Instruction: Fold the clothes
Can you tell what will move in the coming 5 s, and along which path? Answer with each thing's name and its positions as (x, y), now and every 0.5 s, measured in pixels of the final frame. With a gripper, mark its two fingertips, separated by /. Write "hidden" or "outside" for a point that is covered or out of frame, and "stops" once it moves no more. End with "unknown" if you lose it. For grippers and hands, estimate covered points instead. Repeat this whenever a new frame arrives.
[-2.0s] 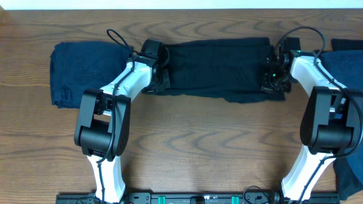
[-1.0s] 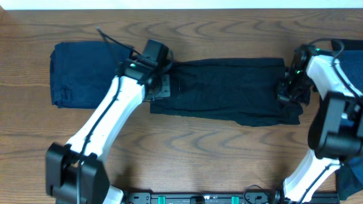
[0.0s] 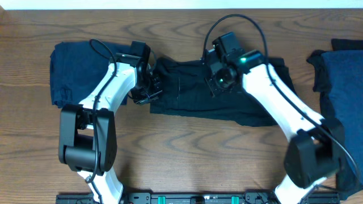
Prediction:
black shorts: (226, 91) (226, 91) (226, 91) (226, 91) (226, 91) (226, 90) (225, 88) (224, 86) (225, 85) stops
robot's left gripper: (154, 95)/(154, 94) (155, 92)/(156, 91) (154, 97)/(155, 97) (154, 96)/(155, 96) (154, 96)/(155, 96) (154, 96)/(155, 96) (154, 96)/(155, 96) (154, 96)/(155, 96) (154, 96)/(155, 96) (153, 71)/(154, 71) (167, 53)/(168, 53)
robot's right gripper: (211, 87)/(211, 87) (208, 92)/(208, 92) (209, 90)/(209, 90) (212, 83)/(212, 83) (219, 63)/(219, 63) (222, 68)/(222, 68) (220, 84)/(220, 84) (216, 68)/(216, 68) (223, 42)/(226, 42) (261, 39)/(261, 39) (269, 53)/(269, 53)

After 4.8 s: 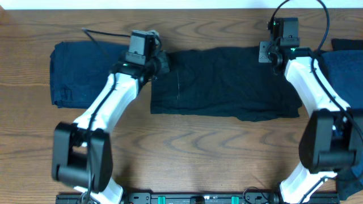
robot's left gripper: (161, 54)/(162, 54) (165, 58)/(166, 58) (162, 44)/(162, 44) (168, 69)/(169, 69) (174, 85)/(175, 85) (174, 86)/(175, 86) (174, 86)/(175, 86) (174, 86)/(175, 86) (173, 84)/(174, 84) (136, 66)/(153, 65) (134, 64)/(154, 65)
robot's right gripper: (270, 50)/(270, 50) (264, 61)/(264, 61) (268, 59)/(270, 59) (293, 80)/(293, 80) (291, 109)/(291, 109) (287, 113)/(287, 113) (284, 100)/(284, 100) (279, 110)/(279, 110) stops

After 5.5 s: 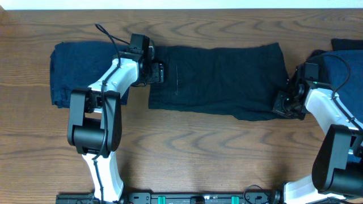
robot's left gripper: (139, 73)/(158, 74) (142, 74)/(161, 75) (147, 74)/(166, 76) (144, 63)/(156, 65) (157, 39)/(158, 39) (163, 46)/(164, 46) (162, 42)/(163, 42) (143, 44)/(161, 46) (142, 65)/(164, 69) (144, 75)/(164, 79) (149, 74)/(163, 76)

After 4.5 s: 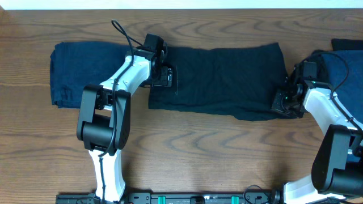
black shorts: (224, 81) (224, 81) (224, 81) (224, 81) (223, 80) (216, 76) (213, 75) (209, 76) stops
robot's left gripper: (144, 75)/(164, 79) (149, 74)/(163, 76) (150, 75)/(161, 76) (158, 76)/(159, 76) (157, 73)/(158, 73) (154, 57)/(155, 57) (154, 57)/(154, 58) (154, 59)/(154, 59) (155, 56)/(155, 56) stops
robot's right gripper: (278, 108)/(278, 108) (278, 108)/(278, 108) (278, 108)/(278, 108) (278, 108)/(278, 108) (278, 107)/(278, 107) (274, 72)/(274, 72) (221, 88)/(221, 88) (201, 105)/(201, 105) (193, 104)/(193, 104) (201, 78)/(201, 78) (190, 85)/(190, 85)

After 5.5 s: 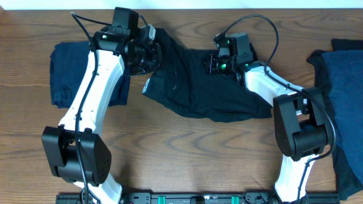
black shorts: (208, 78) (208, 78) (208, 78) (211, 79) (213, 79) (202, 80) (192, 81) (192, 81) (192, 81) (195, 81) (202, 83)
robot's left gripper: (158, 58)/(158, 58) (158, 59)/(158, 59) (158, 59)/(158, 59) (158, 59)/(159, 59) (168, 55)/(168, 55) (165, 55)/(165, 55) (150, 54)/(150, 54) (148, 56)/(149, 56) (149, 56)/(149, 56) (150, 57)/(150, 57) (177, 52)/(178, 52)
robot's right gripper: (202, 61)/(202, 61) (191, 64)/(191, 64) (195, 59)/(195, 59) (255, 71)/(255, 71) (249, 92)/(249, 92) (223, 102)/(223, 102) (195, 106)/(195, 106) (220, 92)/(220, 92) (243, 111)/(243, 111) (244, 115)/(244, 115) (244, 115)/(244, 115)

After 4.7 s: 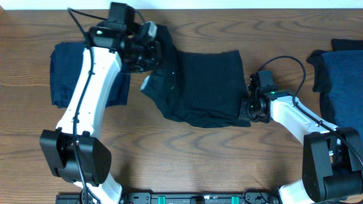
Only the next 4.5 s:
black shorts: (196, 82) (206, 83) (211, 86) (212, 87) (215, 88) (216, 90) stops
robot's left gripper: (159, 56)/(160, 56) (188, 51)/(189, 51) (205, 58)/(206, 58) (214, 63)/(215, 64) (225, 62)/(228, 63) (206, 58)/(222, 59) (191, 63)/(193, 63) (199, 74)/(200, 74) (203, 81)/(204, 81) (196, 74)/(197, 75)
robot's right gripper: (244, 115)/(244, 115) (244, 115)/(244, 115) (244, 115)/(244, 115) (244, 115)/(244, 115) (244, 115)/(244, 115) (252, 123)/(252, 123) (251, 95)/(251, 95) (238, 111)/(238, 111) (237, 121)/(237, 121) (251, 75)/(251, 75)

